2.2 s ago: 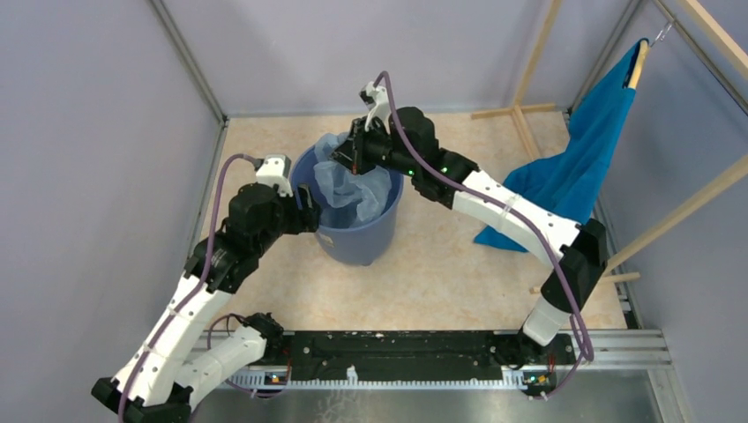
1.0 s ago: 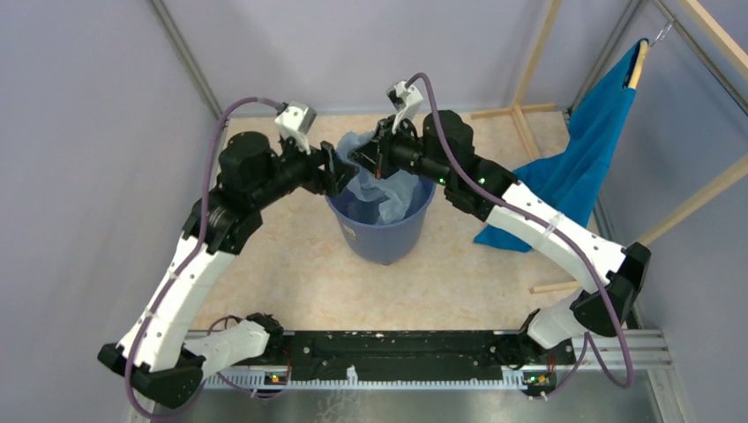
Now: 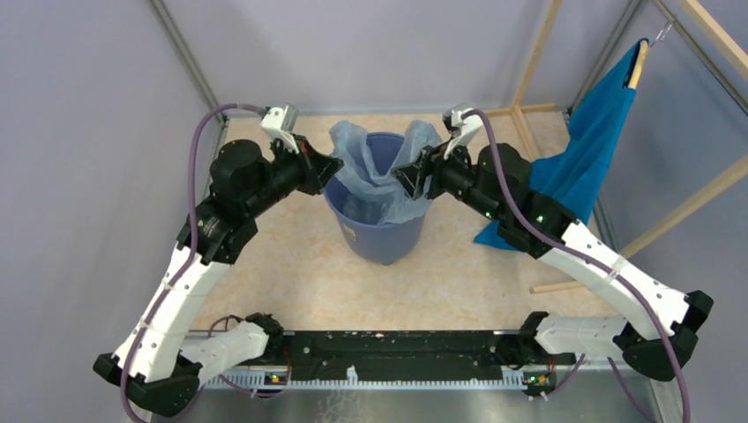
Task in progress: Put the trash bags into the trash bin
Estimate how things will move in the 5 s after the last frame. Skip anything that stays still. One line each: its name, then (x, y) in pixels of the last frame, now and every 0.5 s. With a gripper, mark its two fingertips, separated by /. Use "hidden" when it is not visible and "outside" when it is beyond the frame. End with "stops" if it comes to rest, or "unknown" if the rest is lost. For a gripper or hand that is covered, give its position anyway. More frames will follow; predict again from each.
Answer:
translucent blue trash bag: (382, 175) (377, 178) (375, 182) (378, 184) (383, 182) (384, 185) (374, 201) (374, 200) (374, 200) (376, 200) (379, 195)
robot's left gripper: (341, 160)/(341, 160) (295, 177)/(295, 177) (296, 204)/(296, 204) (295, 204)/(302, 203) (304, 212)/(330, 203) (311, 206)/(313, 205) (308, 229)/(308, 229) (315, 223)/(317, 222) (276, 242)/(303, 233) (275, 188)/(314, 193) (276, 176)/(303, 177)
robot's right gripper: (393, 168)/(411, 159) (444, 168)/(447, 166) (429, 192)/(456, 182) (446, 189)/(476, 199) (438, 192)/(452, 208) (439, 212)/(446, 219) (435, 228)/(443, 230) (435, 219)/(452, 216) (449, 237)/(478, 217) (412, 201)/(443, 170) (443, 151)/(454, 144)

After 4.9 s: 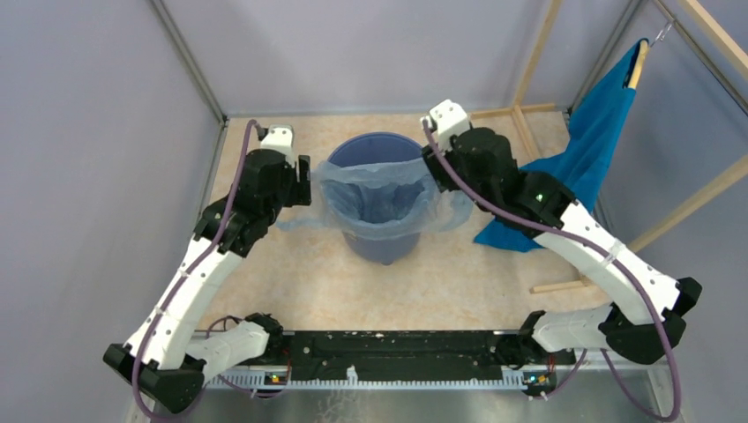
translucent blue trash bag: (379, 199) (380, 181) (381, 186) stops
robot's left gripper: (274, 181)/(304, 182) (296, 148)/(305, 148) (313, 167)/(319, 166) (320, 204)/(325, 203) (305, 208)/(326, 205) (312, 229)/(321, 227) (332, 247)/(333, 247) (324, 247)/(334, 243) (317, 246)/(334, 240) stops
robot's right gripper: (434, 163)/(452, 151) (440, 136)/(442, 135) (438, 161)/(439, 160) (428, 167)/(432, 166) (435, 185)/(462, 182) (448, 202)/(457, 201) (434, 225)/(437, 225) (447, 209)/(467, 210) (435, 128)/(470, 121) (369, 174)/(380, 168) (372, 170)/(393, 161)

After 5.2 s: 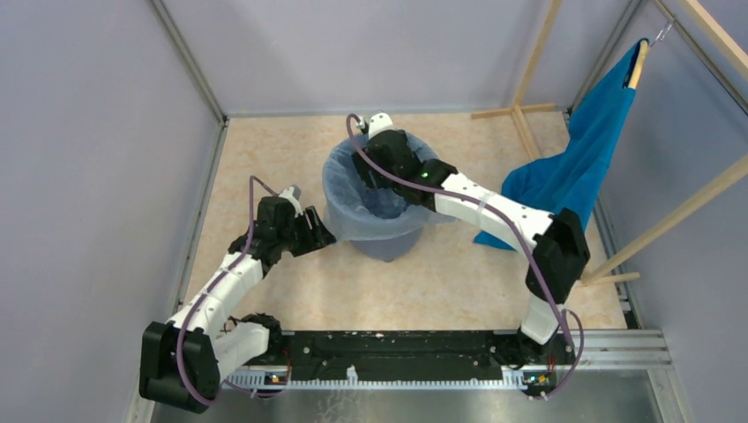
translucent blue trash bag: (383, 188) (383, 187) (382, 187) (383, 188) (383, 188) (382, 187) (382, 187) (381, 186) (374, 179) (314, 154) (273, 140)
blue plastic trash bin: (383, 194) (384, 194) (383, 194) (384, 194) (384, 194) (382, 194) (382, 194) (381, 193) (374, 187) (313, 163) (272, 150)
robot's left gripper: (318, 244)/(334, 239) (318, 243)/(334, 237) (318, 240)/(333, 233) (318, 242)/(333, 236) (316, 243)/(333, 236) (308, 242)/(330, 233) (277, 222)/(306, 212) (249, 212)/(282, 201) (237, 211)/(271, 201) (215, 214)/(251, 203) (254, 215)/(282, 206)
robot's right gripper: (366, 175)/(393, 162) (346, 200)/(373, 186) (357, 195)/(387, 177) (362, 217)/(390, 200) (358, 222)/(385, 204) (360, 166)/(393, 148) (445, 170)/(485, 162) (452, 242)/(486, 234) (404, 249)/(426, 231) (331, 210)/(350, 193) (320, 206)/(342, 196)

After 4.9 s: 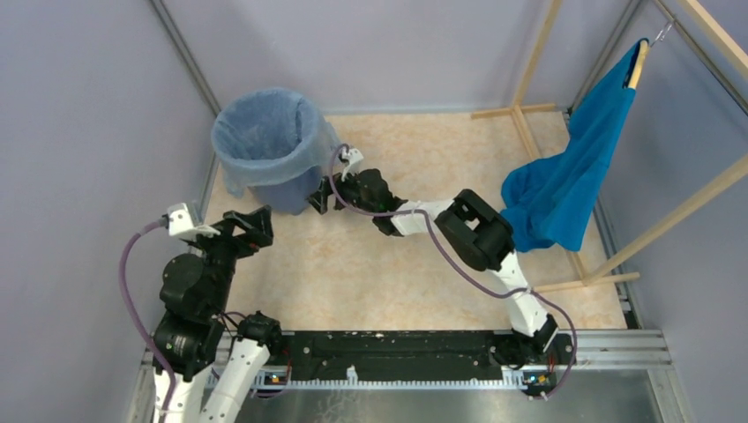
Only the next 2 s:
translucent blue trash bag: (273, 140) (273, 140) (272, 138) (258, 123) (251, 116)
blue plastic trash bin: (272, 150) (272, 150) (270, 148) (256, 134) (249, 128)
robot's left gripper: (236, 215)/(267, 205) (322, 232)/(342, 226) (321, 211)/(346, 204) (297, 190)/(320, 178) (296, 183)/(319, 171)
robot's right gripper: (306, 198)/(328, 187) (385, 222)/(408, 214) (406, 229)/(428, 217) (419, 230)/(444, 218) (429, 223)/(457, 211)

